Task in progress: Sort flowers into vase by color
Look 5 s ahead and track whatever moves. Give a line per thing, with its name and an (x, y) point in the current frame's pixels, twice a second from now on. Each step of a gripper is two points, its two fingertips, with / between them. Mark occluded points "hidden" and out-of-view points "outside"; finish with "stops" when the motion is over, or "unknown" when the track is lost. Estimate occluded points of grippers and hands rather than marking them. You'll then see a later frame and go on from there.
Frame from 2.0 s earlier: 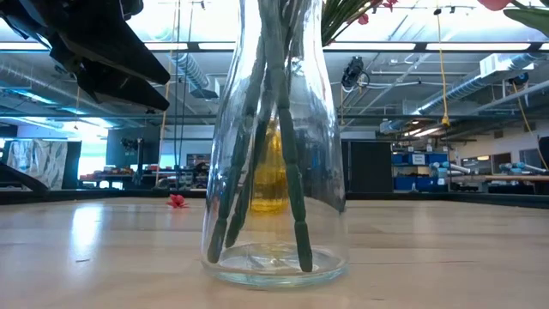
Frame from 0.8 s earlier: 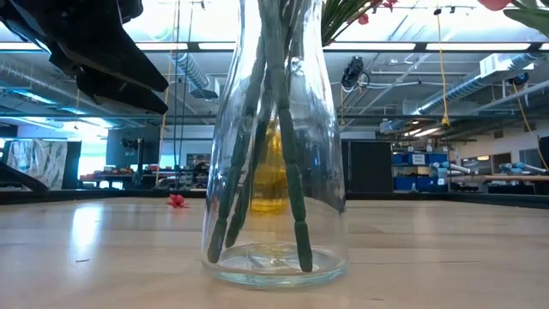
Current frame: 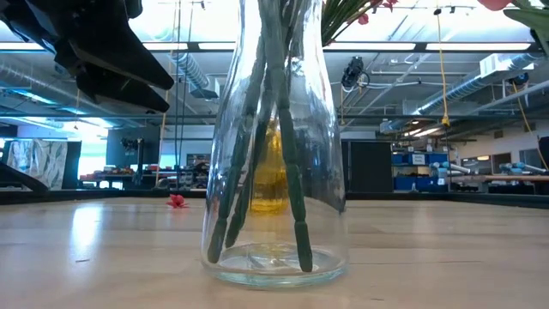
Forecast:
pink tulip bunch: (523, 10) (523, 10) (523, 10) (523, 10) (523, 10) (523, 10) (523, 10) (522, 12) (517, 23) (513, 32) (514, 32)
robot's left gripper: (167, 108)/(170, 85) (167, 108)/(170, 86) (167, 107)/(170, 85) (168, 105)/(173, 85) (168, 106)/(172, 87) (167, 112)/(173, 98) (173, 119)/(181, 106) stops
robot's right gripper: (537, 20)/(536, 21) (534, 40)/(533, 41) outside outside outside outside outside outside outside outside outside

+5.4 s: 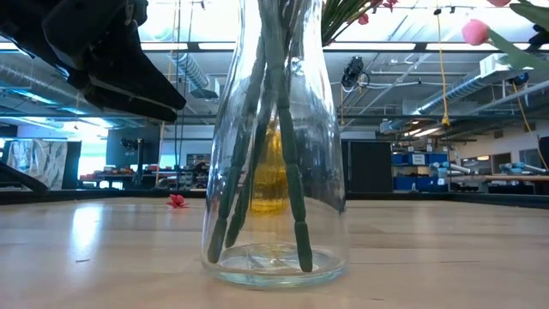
robot's left gripper: (175, 117)/(182, 104) (176, 115)/(184, 102) (177, 113)/(186, 98) (177, 112)/(187, 97) (179, 110)/(189, 94) (179, 109)/(189, 93) (179, 110)/(188, 95) (180, 108)/(187, 96) (181, 107)/(187, 98) (179, 109)/(185, 101) (180, 109)/(184, 102)
robot's right gripper: (539, 29)/(534, 42) (525, 26)/(519, 49) (492, 46)/(492, 51) (479, 42)/(479, 42) (473, 10)/(473, 10) (452, 11)/(452, 11) (435, 29)/(435, 29) (440, 45)/(440, 45) (446, 48)/(446, 48) (448, 40)/(448, 40) (449, 37)/(449, 37)

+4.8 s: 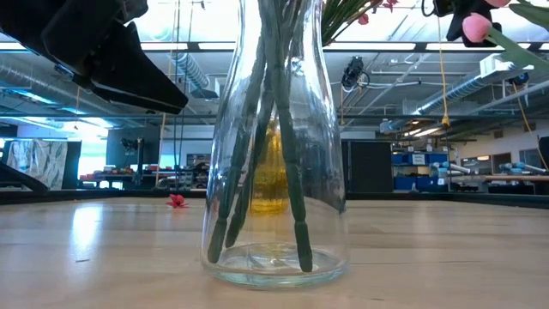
pink tulip bunch: (515, 31) (514, 32) (513, 34) (517, 35) (525, 33) (527, 30) (528, 24) (530, 17) stops
robot's right gripper: (449, 39)/(449, 39) (447, 28)/(447, 28) (441, 46)/(441, 46) (448, 53)/(448, 53) (456, 51)/(456, 51) (458, 44)/(458, 44) (465, 37)/(465, 37) (475, 24)/(475, 24) outside outside outside

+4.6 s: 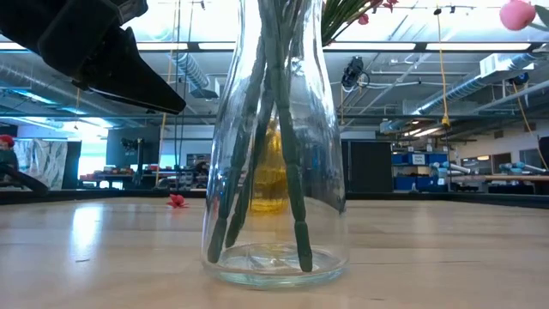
robot's left gripper: (179, 109)/(182, 105) (179, 109)/(183, 104) (184, 112)/(191, 108) stops
robot's right gripper: outside outside outside/(547, 6) (527, 19)/(527, 20) (534, 58)/(534, 58) (547, 50)/(547, 50) outside outside outside outside outside/(536, 22)

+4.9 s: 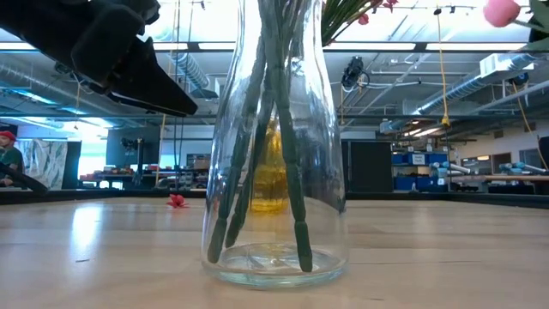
pink tulip bunch: (523, 15) (523, 15) (524, 14) (523, 14) (528, 13) (537, 8) (539, 2) (537, 2) hidden hidden hidden
robot's left gripper: (186, 112)/(194, 109) (190, 116)/(202, 114) (191, 117)/(203, 115) (191, 117)/(203, 116) (191, 117)/(203, 116) (191, 117)/(203, 116) (191, 117)/(202, 116) (191, 117)/(203, 116) (191, 118)/(202, 116) (190, 119)/(201, 118) (189, 120)/(200, 120)
robot's right gripper: outside/(540, 20) outside/(531, 22) (526, 10)/(520, 33) (524, 21)/(523, 24) (527, 8)/(527, 10) outside outside outside outside outside outside

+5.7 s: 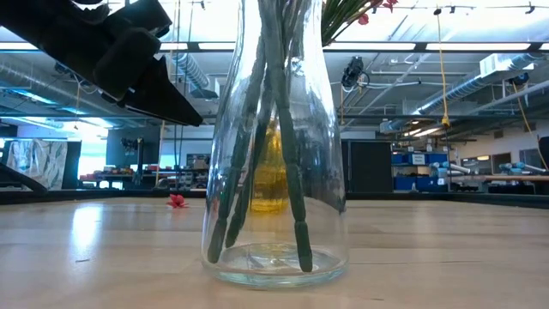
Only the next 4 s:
robot's left gripper: (189, 121)/(199, 121) (187, 123)/(196, 125) (187, 122)/(197, 122) (188, 88)/(182, 73) (179, 36)/(172, 20) (158, 52)/(136, 42) (172, 78)/(161, 67) (172, 82)/(161, 70) (172, 85)/(161, 71)
robot's right gripper: outside outside outside outside outside outside outside/(499, 4) outside/(499, 11) outside/(496, 18)

